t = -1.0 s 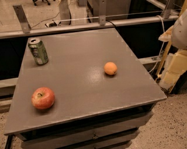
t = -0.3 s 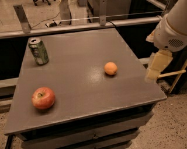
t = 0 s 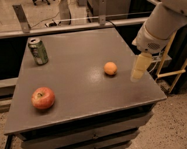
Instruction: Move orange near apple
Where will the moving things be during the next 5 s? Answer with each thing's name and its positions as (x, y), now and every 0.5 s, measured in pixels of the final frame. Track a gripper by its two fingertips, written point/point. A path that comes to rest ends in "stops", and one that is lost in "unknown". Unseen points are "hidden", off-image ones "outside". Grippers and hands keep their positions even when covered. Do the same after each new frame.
orange: (111, 68) (111, 68) (111, 68) (111, 68) (110, 69) (107, 66) (101, 57) (83, 67) (77, 72) (70, 78) (68, 80)
robot gripper: (134, 81)/(132, 43) (123, 81)/(122, 47) (116, 82)/(115, 50) (112, 80)/(111, 57) (108, 79)/(108, 63) (104, 75)/(104, 62) (99, 66)/(97, 53) (82, 76)/(78, 62) (77, 81)/(73, 67) (71, 88)/(65, 73) (68, 89)/(63, 75)

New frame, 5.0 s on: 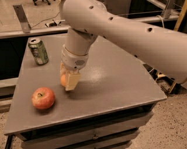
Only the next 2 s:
robot gripper: (68, 89)/(63, 75) (69, 93)/(61, 75) (76, 99)/(58, 65) (82, 100)/(64, 64) (101, 101)/(84, 61)

